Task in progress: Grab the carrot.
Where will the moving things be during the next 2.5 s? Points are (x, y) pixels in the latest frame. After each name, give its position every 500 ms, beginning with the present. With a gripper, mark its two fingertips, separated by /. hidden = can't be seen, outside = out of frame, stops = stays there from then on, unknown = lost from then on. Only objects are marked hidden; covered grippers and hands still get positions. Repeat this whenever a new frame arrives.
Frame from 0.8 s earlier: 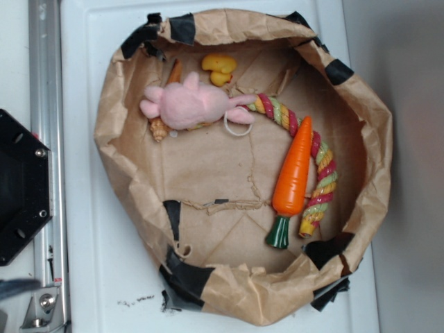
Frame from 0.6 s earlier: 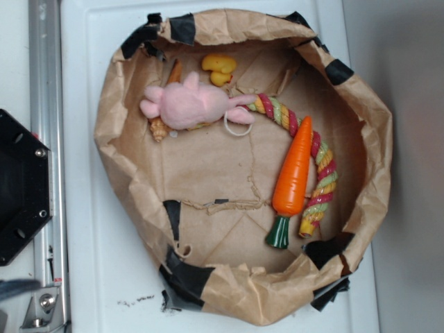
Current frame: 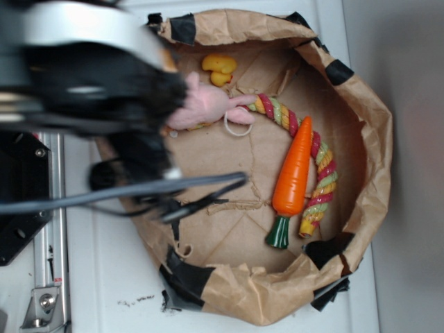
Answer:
orange toy carrot with green top: (292, 182) (292, 182) (293, 180) (280, 169) (259, 151) (241, 137)
robot's right gripper: (130, 103)/(154, 183) (228, 148)/(261, 210) (259, 175)/(300, 225) (273, 180)/(308, 225) (237, 169)/(253, 210) (234, 118)/(245, 175)

